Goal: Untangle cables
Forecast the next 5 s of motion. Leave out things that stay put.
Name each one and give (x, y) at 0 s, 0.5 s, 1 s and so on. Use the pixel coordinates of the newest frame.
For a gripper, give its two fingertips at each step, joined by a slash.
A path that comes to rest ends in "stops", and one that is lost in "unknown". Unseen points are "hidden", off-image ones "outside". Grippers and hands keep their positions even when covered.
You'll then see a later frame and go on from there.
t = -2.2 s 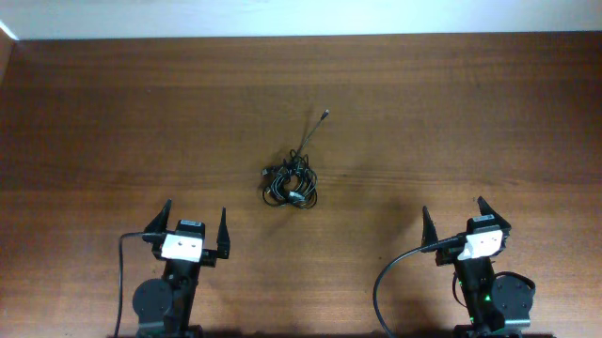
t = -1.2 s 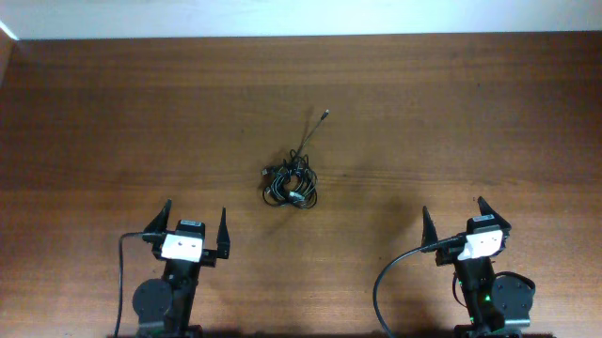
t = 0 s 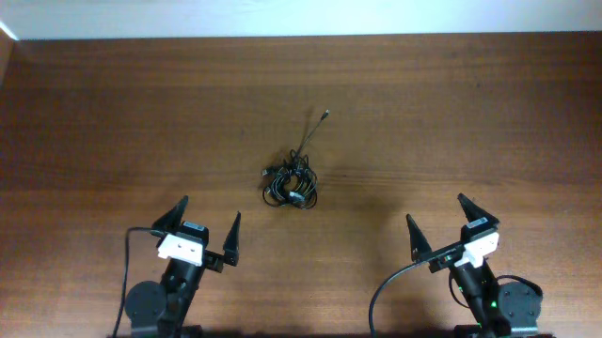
tangled black cables: (293, 179) (293, 179) (293, 179) (301, 175) (315, 170) (316, 168) (334, 186) (357, 208) (362, 205) (362, 195) (363, 186)
robot's left gripper: (188, 199)/(237, 214) (178, 150)/(228, 158) (256, 166)/(278, 155) (271, 171)/(276, 168) (304, 153)/(304, 153) (303, 150)/(303, 150) (303, 147)/(303, 147) (291, 159)/(320, 162) (334, 172)/(361, 183) (348, 185)/(356, 198) (355, 173)/(355, 173)
robot's right gripper: (411, 216)/(458, 196) (416, 194)/(462, 176) (391, 192)/(419, 185) (391, 193)/(419, 187) (391, 179)/(414, 188) (335, 170)/(347, 179) (339, 174)/(339, 174) (358, 188)/(360, 189) (411, 168)/(434, 181) (416, 174)/(440, 185) (409, 174)/(429, 184)

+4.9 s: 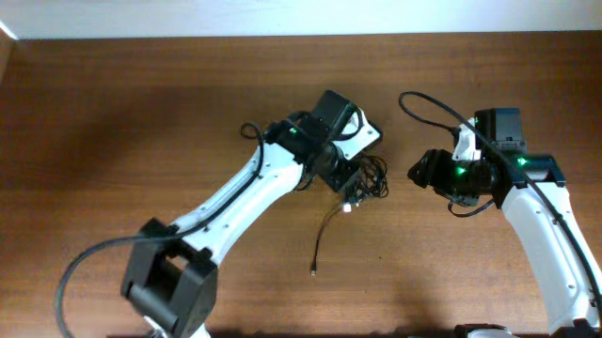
tangled black cables: (361, 184) (373, 195) (357, 183) (340, 170) (391, 211) (377, 197) (344, 172) (344, 172) (351, 163) (361, 148) (365, 147)
robot's left gripper: (350, 171)/(350, 171) (360, 179)/(360, 179) (368, 172)/(368, 172) (313, 150)/(313, 150) (305, 168)/(307, 168) (276, 116)/(285, 117) (343, 145)/(356, 152) (351, 186)/(360, 188) (340, 174)/(347, 175) (359, 129)/(359, 129) (372, 93)/(372, 93)
robot's right gripper: (411, 174)/(434, 185) (393, 172)/(405, 177) (394, 170)/(395, 171) (403, 169)/(404, 169) (443, 163)/(444, 163) (374, 126)/(374, 126) (432, 136)/(470, 155) (433, 138)/(471, 156) (433, 139)/(470, 157) (415, 139)/(448, 153) (369, 122)/(389, 130)

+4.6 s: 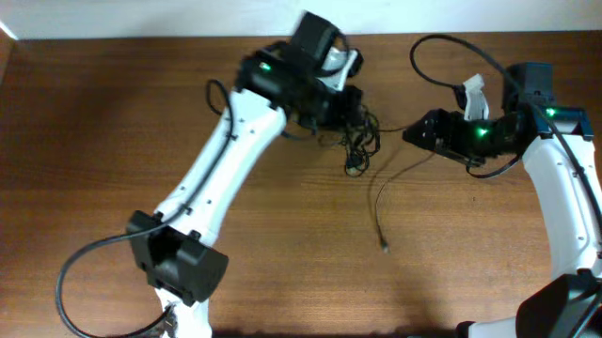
tangled black cables: (363, 145) (366, 147) (368, 150) (370, 156) (368, 178) (365, 199) (365, 200) (365, 202) (353, 166) (335, 133) (342, 142)
robot's left gripper: (359, 122)/(359, 122) (375, 86)/(375, 86) (333, 59)/(333, 59) (235, 114)/(235, 114) (220, 114)/(220, 114) (285, 122)/(320, 134) (356, 196)/(375, 202) (367, 209)/(376, 210) (343, 145)/(343, 145) (335, 134)/(335, 134) (325, 149)/(325, 149)
robot's right gripper: (405, 136)/(433, 148) (365, 122)/(384, 130) (381, 140)/(381, 141) (418, 158)/(418, 158) (441, 162)/(441, 162) (403, 146)/(440, 160) (426, 147)/(464, 164) (426, 147)/(464, 165) (391, 150)/(415, 159) (356, 144)/(364, 145) (365, 146)/(365, 146)

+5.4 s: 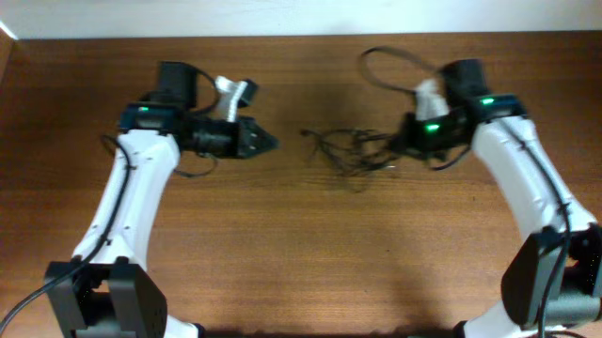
tangled black cables: (356, 152) (348, 168) (359, 181) (373, 187) (363, 160) (349, 156) (343, 158) (347, 152) (330, 152) (293, 166) (307, 174)
robot's left gripper: (274, 144)/(274, 144) (250, 135)/(250, 135) (344, 167)/(346, 170) (369, 181)/(369, 181) (351, 147)/(351, 147) (347, 144)/(347, 144) (348, 146)/(348, 146) (331, 140)/(331, 140) (306, 144)/(306, 144) (273, 126)/(286, 129) (284, 146)/(297, 148)
robot's right gripper: (397, 147)/(397, 147) (365, 137)/(406, 140) (409, 127)/(451, 138) (408, 133)/(450, 145) (378, 130)/(391, 133) (360, 140)/(368, 144) (359, 124)/(369, 130) (354, 137)/(355, 137) (415, 139)/(416, 139) (397, 150)/(423, 158) (390, 145)/(422, 155)

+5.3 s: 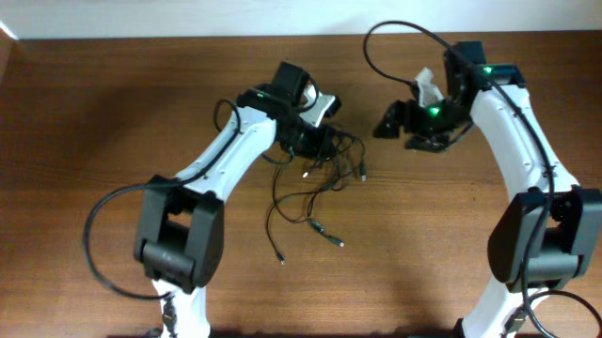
tangled black cables: (316, 178) (322, 162) (324, 160) (326, 157) (329, 156) (309, 151) (307, 148) (306, 154) (311, 163) (318, 168) (318, 168)
robot's left gripper: (334, 153)/(334, 153) (346, 132)/(346, 132) (355, 122)/(355, 122) (347, 113)/(347, 113) (350, 116)/(350, 116) (268, 128)/(268, 128) (244, 121)/(255, 124) (241, 130)/(252, 133) (234, 145)/(272, 152) (249, 116)/(288, 125) (248, 118)/(287, 127)
robot's right gripper: (372, 134)/(400, 144) (348, 119)/(360, 125) (348, 124)/(350, 125) (357, 112)/(372, 118) (338, 120)/(343, 121) (388, 121)/(388, 122) (480, 127)/(481, 128) outside (576, 79)/(576, 79) (439, 102)/(482, 117) (363, 129)/(386, 153)

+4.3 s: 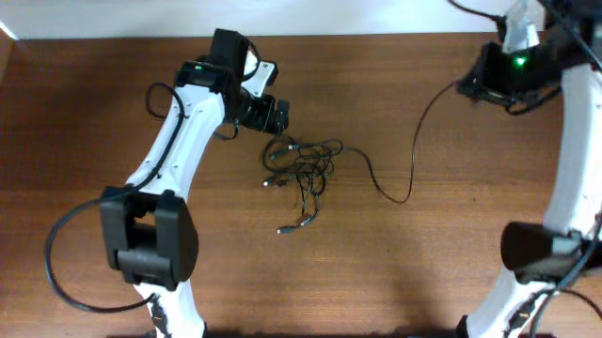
tangled black cables: (318, 168) (318, 168) (318, 168) (318, 168) (318, 168) (318, 167) (317, 168) (312, 168) (348, 140) (343, 132) (325, 130)
robot's left gripper: (247, 116)/(287, 124) (248, 119)/(287, 128) (248, 118)/(287, 127) (248, 118)/(287, 127) (248, 119)/(287, 128) (249, 122)/(288, 131) (256, 123)/(294, 130) (256, 123)/(294, 131) (303, 132)/(335, 139) (345, 148)/(345, 148) (283, 145)/(283, 145)
robot's right gripper: (455, 88)/(468, 93) (387, 111)/(421, 128) (333, 134)/(356, 156) (329, 146)/(340, 152) (336, 141)/(347, 146) (345, 148)/(345, 148) (335, 140)/(349, 149) (328, 140)/(328, 140) (357, 81)/(358, 81) (360, 90)/(361, 90) (558, 44)/(558, 44)

